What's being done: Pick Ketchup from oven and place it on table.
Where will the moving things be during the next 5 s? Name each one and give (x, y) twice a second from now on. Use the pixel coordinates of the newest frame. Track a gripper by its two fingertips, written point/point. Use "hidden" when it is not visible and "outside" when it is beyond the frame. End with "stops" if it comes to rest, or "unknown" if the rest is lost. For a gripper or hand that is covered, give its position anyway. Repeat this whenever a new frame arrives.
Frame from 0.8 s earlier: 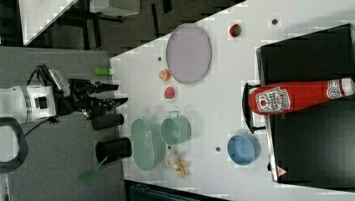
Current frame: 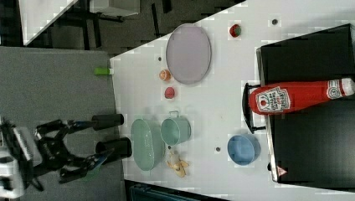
red plush ketchup bottle: (296, 96) (296, 96) (295, 97) (293, 98) (291, 100) (276, 94) (260, 87) (174, 84) (160, 95) (159, 104) (189, 105)
black two-finger gripper: (100, 123)/(114, 149) (184, 105)/(196, 140) (231, 94)/(239, 130) (249, 88)/(252, 122) (267, 81)/(265, 113) (253, 75)/(253, 108) (240, 70)/(240, 103) (159, 71)/(168, 102) (147, 91)/(156, 112) (147, 107)/(156, 119) (177, 106)/(186, 119)

